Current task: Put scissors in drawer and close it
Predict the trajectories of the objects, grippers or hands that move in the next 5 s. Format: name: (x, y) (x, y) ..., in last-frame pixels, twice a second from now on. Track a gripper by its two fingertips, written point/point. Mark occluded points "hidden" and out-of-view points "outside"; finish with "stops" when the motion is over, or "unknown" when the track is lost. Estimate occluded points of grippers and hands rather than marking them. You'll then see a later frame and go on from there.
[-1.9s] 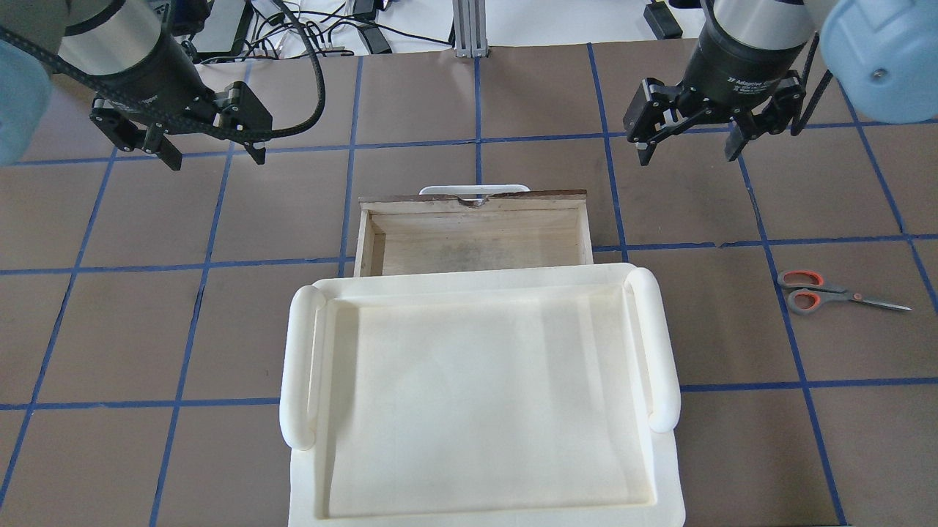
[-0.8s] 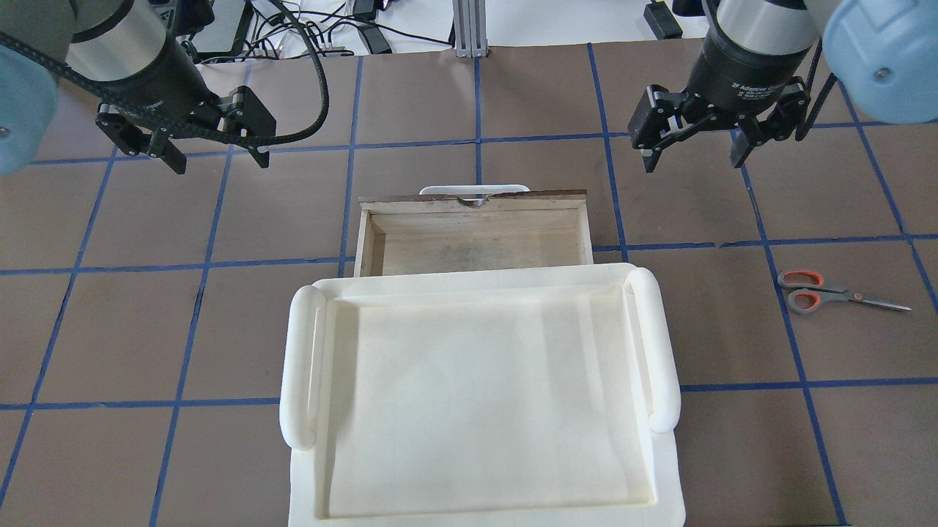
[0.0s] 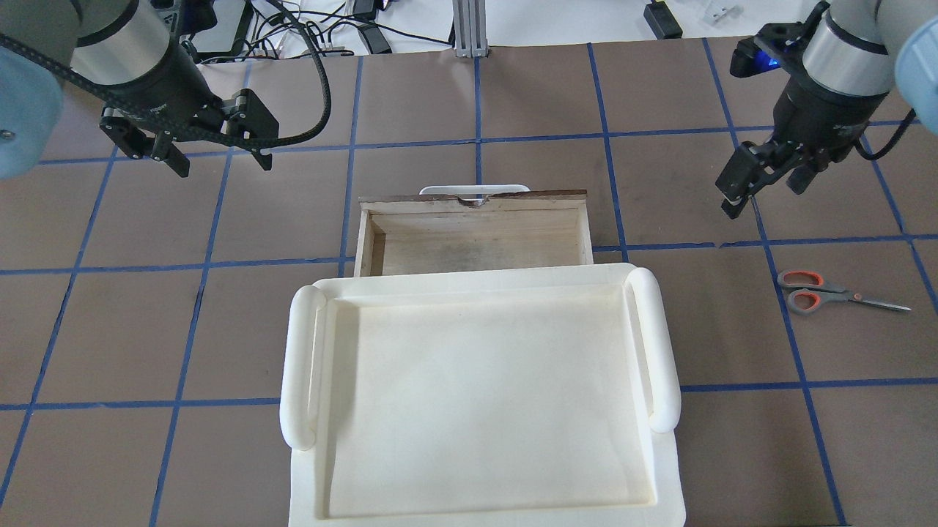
scissors with orange and grey handles: (838, 296) (838, 296) (838, 296) (838, 296) (838, 296) (838, 296) (838, 296) (839, 299) (842, 294) (852, 272) (852, 229)
right gripper: (730, 217)/(796, 192) (791, 255)/(825, 228) (831, 291)/(848, 269) (849, 303)/(860, 285) (857, 315)/(864, 293) (852, 317)/(859, 293) (847, 319)/(853, 293) (845, 310)/(847, 298) (848, 303)/(849, 293) (857, 282)/(858, 271) (855, 237)/(856, 227)

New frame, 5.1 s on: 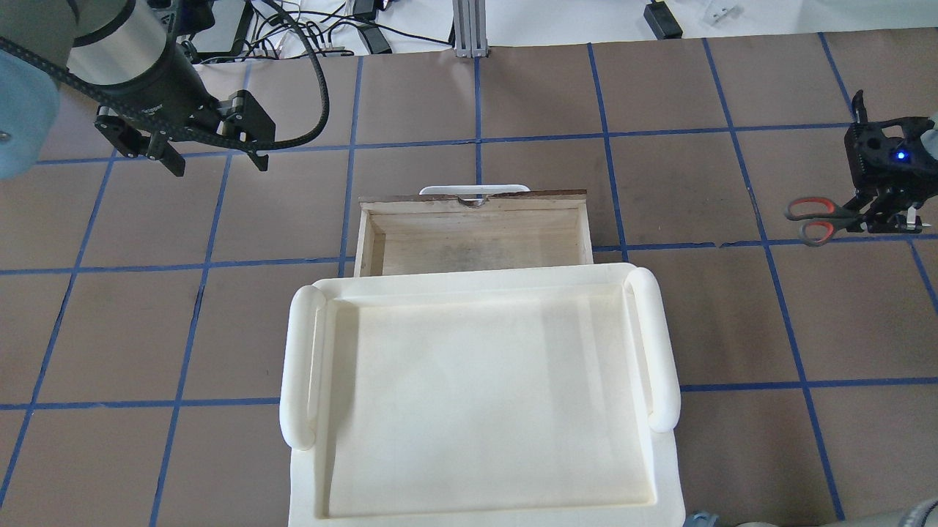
scissors with orange and grey handles: (852, 221) (825, 169) (741, 177) (650, 192) (560, 206) (503, 226) (468, 242) (466, 248) (466, 254) (469, 263) (469, 263)
right gripper: (854, 228)/(856, 218) (830, 174)/(829, 164) (747, 183)/(746, 172) (657, 199)/(656, 188) (567, 215)/(567, 203) (511, 232)/(511, 220) (475, 251)/(475, 239) (472, 257)/(472, 245) (471, 262)/(471, 250) (471, 272)/(471, 250) (475, 264)/(475, 240)

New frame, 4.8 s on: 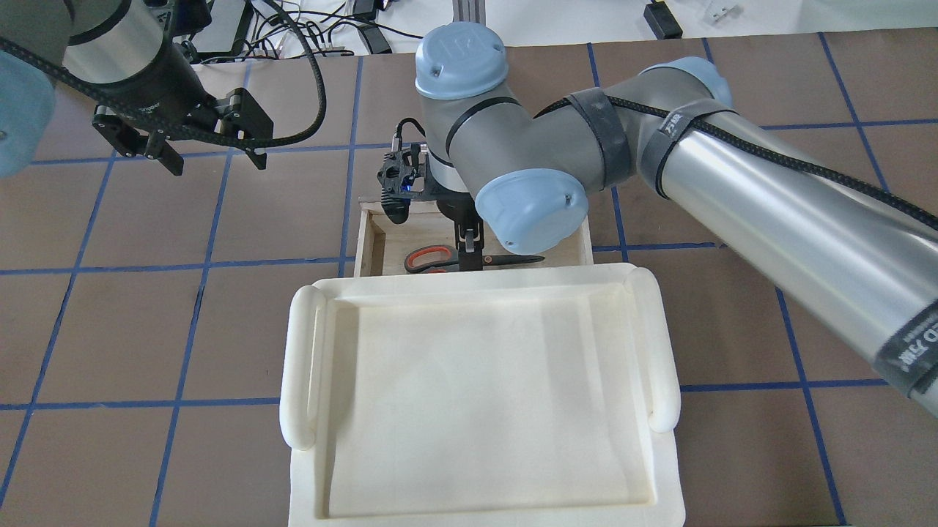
left gripper: (179, 174)/(264, 168) (176, 176)/(261, 168) (177, 174)/(262, 168) (190, 169)/(272, 163) (234, 155)/(312, 148) (301, 150)/(371, 142) (361, 156)/(424, 145) (401, 171)/(461, 160) (410, 186)/(471, 175) (411, 195)/(472, 185) (407, 198)/(469, 188)
right gripper: (471, 272)/(471, 249) (484, 250)/(482, 225) (563, 207)/(574, 175) (629, 169)/(659, 134) (634, 155)/(700, 125) (632, 133)/(718, 120) (629, 124)/(718, 121) (622, 133)/(711, 132) (622, 140)/(711, 139) stops

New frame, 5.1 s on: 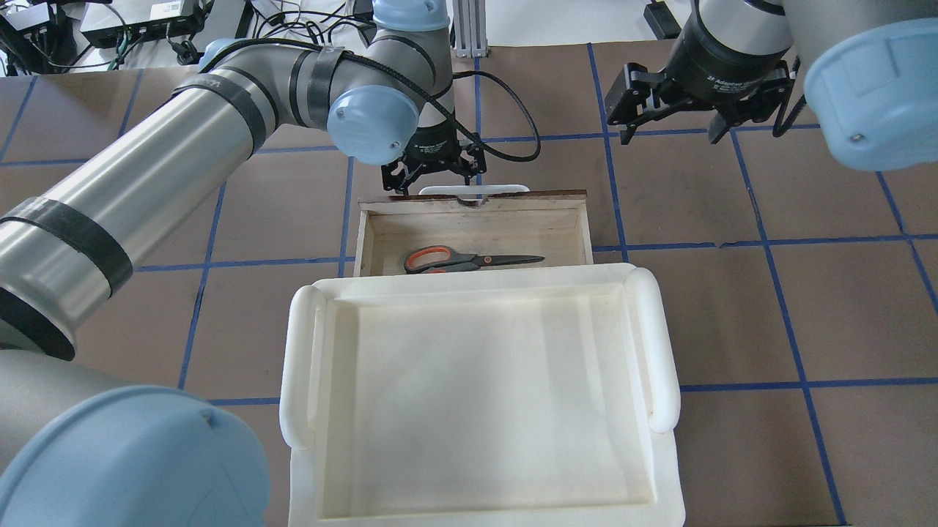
wooden drawer with white handle: (473, 246) (473, 253) (472, 263) (472, 272) (472, 272) (471, 275) (471, 284) (470, 299) hidden hidden hidden
left gripper: (406, 199)/(469, 189) (404, 205)/(469, 195) (403, 215)/(467, 203) (401, 225)/(466, 214) (406, 225)/(470, 213) (408, 228)/(473, 215) (407, 237)/(473, 223) (404, 252)/(469, 238) (401, 264)/(466, 252) (397, 272)/(463, 262) (393, 280)/(460, 271)

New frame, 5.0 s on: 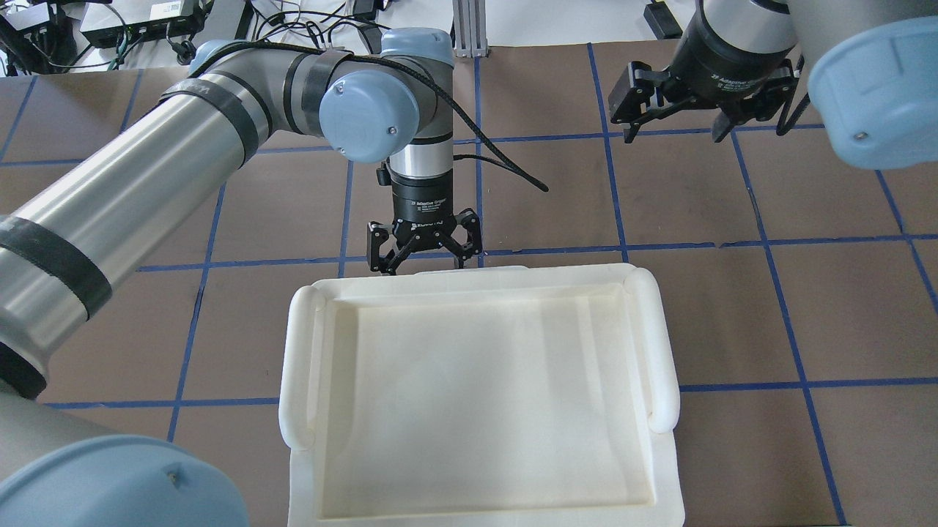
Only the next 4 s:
left gripper: (393, 280)/(460, 271) (391, 284)/(459, 276) (390, 285)/(458, 278) (390, 284)/(457, 275) (377, 236)/(445, 226) (310, 156)/(380, 152) (259, 152)/(334, 147) (207, 148)/(288, 141) (171, 145)/(255, 138)

